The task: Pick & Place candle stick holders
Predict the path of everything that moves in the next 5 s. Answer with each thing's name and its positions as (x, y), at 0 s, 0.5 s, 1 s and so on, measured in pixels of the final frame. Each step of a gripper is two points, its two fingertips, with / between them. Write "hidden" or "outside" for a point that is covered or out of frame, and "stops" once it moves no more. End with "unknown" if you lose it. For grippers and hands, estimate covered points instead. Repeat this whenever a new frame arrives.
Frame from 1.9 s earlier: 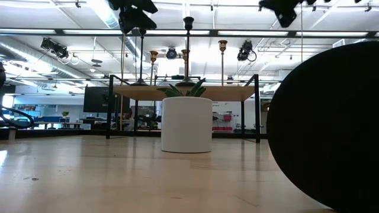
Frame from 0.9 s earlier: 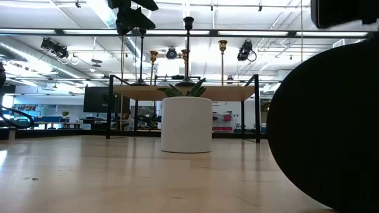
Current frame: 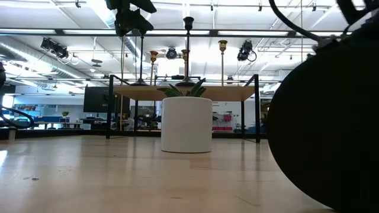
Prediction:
black candlestick holder: (338, 127) (334, 127) (311, 128) (286, 128) (277, 129) (317, 129) (337, 128) (342, 127) (313, 127) (284, 128) (263, 128)
robot's right gripper: outside (375, 128)/outside (348, 139)/(375, 165) (329, 142)/(355, 164) (361, 118)/outside outside outside (319, 148)/(349, 171) (253, 140)/(278, 162) (226, 125)/(249, 153) (211, 148)/(236, 177)

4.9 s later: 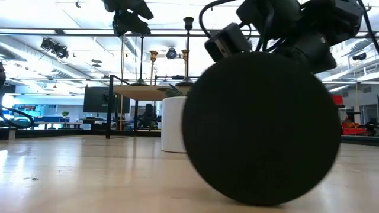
black candlestick holder: (261, 128) (270, 129) (279, 129) (285, 78) (261, 30) (238, 28) (234, 33) (233, 34) (228, 43) (226, 52) (226, 55)
plant in white pot: (187, 120) (179, 120) (171, 120) (168, 120) stops
robot's left gripper: (150, 33)/(152, 19) (149, 35)/(150, 21) (148, 35)/(150, 21) (148, 35)/(150, 21) (149, 35)/(150, 21) (151, 28)/(151, 11) (168, 8)/outside (168, 11)/outside stops
robot's right gripper: (211, 145)/(236, 174) (256, 181)/(260, 185) (272, 176)/(273, 176) (247, 81)/(248, 82) (228, 6)/(228, 7) (219, 9)/(219, 9) (220, 19)/(220, 19) (230, 10)/(230, 11) (220, 32)/(220, 32) (217, 45)/(217, 45) (218, 49)/(218, 49)

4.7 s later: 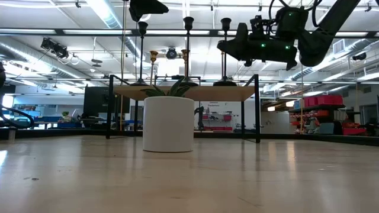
robot's left gripper: (168, 11)/outside (168, 11)/outside (168, 11)/outside (168, 11)/outside (168, 10)/outside (168, 13)/(168, 3) (152, 20)/(152, 10) (131, 45)/(128, 37) (122, 67)/(119, 61) (118, 81)/(116, 73) (118, 77)/(115, 68)
robot's right gripper: (217, 46)/(217, 46) (218, 48)/(218, 49) (218, 48)/(219, 50) (219, 37)/(222, 45) (220, 31)/(223, 39) (245, 15)/(243, 27) (256, 20)/(248, 32) (252, 42)/(248, 53) (269, 60)/(264, 71) (269, 63)/(264, 75) (270, 56)/(265, 68)

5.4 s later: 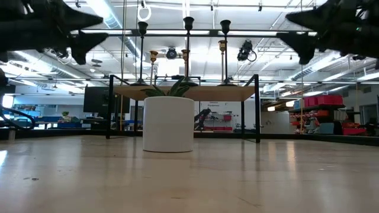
robot's left gripper: (111, 38)/(106, 25) (95, 7)/outside (97, 10)/outside (96, 10)/outside (98, 15)/(92, 0) stops
robot's right gripper: (283, 18)/(276, 35) outside outside outside/(307, 2) (303, 49)/(292, 63) stops

